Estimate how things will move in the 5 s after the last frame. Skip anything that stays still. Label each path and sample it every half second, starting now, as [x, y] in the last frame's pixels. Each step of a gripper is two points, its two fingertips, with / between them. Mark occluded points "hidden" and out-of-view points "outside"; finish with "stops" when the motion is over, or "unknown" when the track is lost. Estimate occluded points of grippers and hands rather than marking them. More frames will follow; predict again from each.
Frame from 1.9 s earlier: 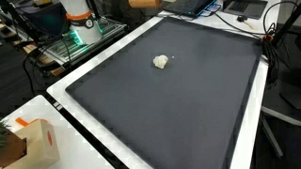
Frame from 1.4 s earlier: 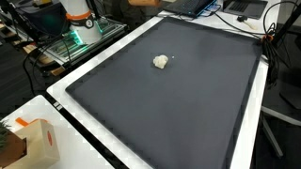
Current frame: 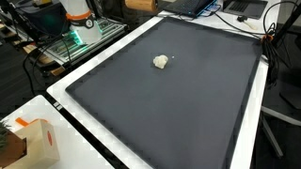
wooden dough roller: [141, 3] [141, 3] [142, 6] [144, 18] [151, 44] [154, 53] [154, 56] [153, 57] [154, 55] [156, 52] [157, 40]
gripper: outside outside outside outside [137, 33]/[147, 24] [140, 47]/[148, 37] [138, 52]/[146, 42] [136, 52]/[145, 43] [136, 50]/[145, 41] [137, 45]/[148, 37] [140, 28]/[152, 21]

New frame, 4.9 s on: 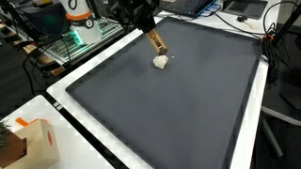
wooden dough roller: [156, 41] [161, 28] [163, 30] [165, 32] [170, 36] [172, 40] [172, 42] [172, 42] [172, 42] [170, 41] [166, 38]
gripper: [139, 31]/[151, 24] [149, 10]/[161, 5] [158, 2]/[169, 2] [167, 10]/[175, 13] [176, 16]/[181, 20] [180, 21]/[183, 25] [180, 22]/[182, 27] [180, 24]/[182, 28] [180, 23]/[182, 28] [178, 22]/[180, 27] [173, 18]/[175, 25]

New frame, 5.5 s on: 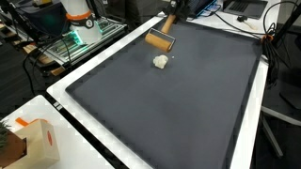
wooden dough roller: [162, 36] [163, 33] [167, 29] [174, 22] [174, 8] [167, 6] [161, 3] [159, 3] [161, 10] [167, 26] [165, 36]
gripper: [171, 15]/[174, 23] [172, 11]/[175, 19] [175, 3]/[179, 12] outside outside outside outside outside outside [178, 11]/[172, 7] [174, 24]/[168, 20]

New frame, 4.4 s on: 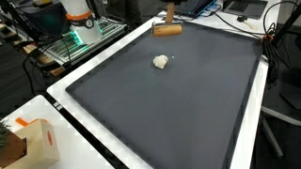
white dough: [160, 61] [160, 61] [160, 61] [161, 62] [161, 62] [161, 64] [161, 67] [161, 69] [162, 71] [162, 73] [162, 75]
wooden dough roller: [168, 24] [165, 34] [162, 42] [160, 46] [160, 49] [160, 52] [159, 54] [159, 56] [160, 58] [160, 61] [161, 63]
gripper: [177, 7]/[171, 3] [175, 22]/[169, 18] [169, 29]/[163, 25] [167, 34]/[161, 29] [166, 38]/[161, 34] [166, 41]/[161, 36] [166, 42]/[160, 38] [165, 44]/[160, 40] [166, 47]/[161, 42] [166, 49]/[161, 44] [167, 52]/[162, 47]

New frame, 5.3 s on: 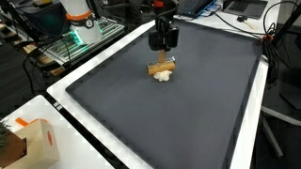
wooden dough roller: [161, 64] [162, 65] [162, 67] [162, 69] [163, 71] [163, 73] [163, 75] [163, 74] [162, 73] [157, 57] [151, 41]
gripper: [167, 53]/[162, 47] [167, 54]/[163, 48] [167, 55]/[163, 50] [168, 57]/[164, 51] [168, 58]/[164, 53] [168, 60]/[165, 55] [168, 62]/[165, 57] [167, 64]/[164, 58] [167, 59]/[164, 54] [163, 40]/[161, 37] [150, 12]/[152, 12]

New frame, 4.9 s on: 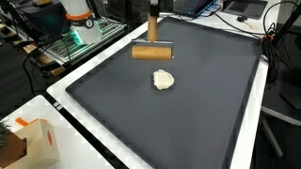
wooden dough roller: [152, 44] [149, 34] [147, 26] [157, 30] [166, 33] [173, 38] [173, 41] [173, 42] [173, 43] [173, 45] [173, 47]
gripper: [154, 18]/[155, 18] [146, 1]/[150, 0] outside [151, 9]/[156, 5] [160, 21]/[165, 12] [166, 29]/[170, 18] [165, 35]/[169, 24] [165, 37]/[169, 25] [165, 40]/[170, 29] [164, 44]/[169, 33] [163, 46]/[169, 35]

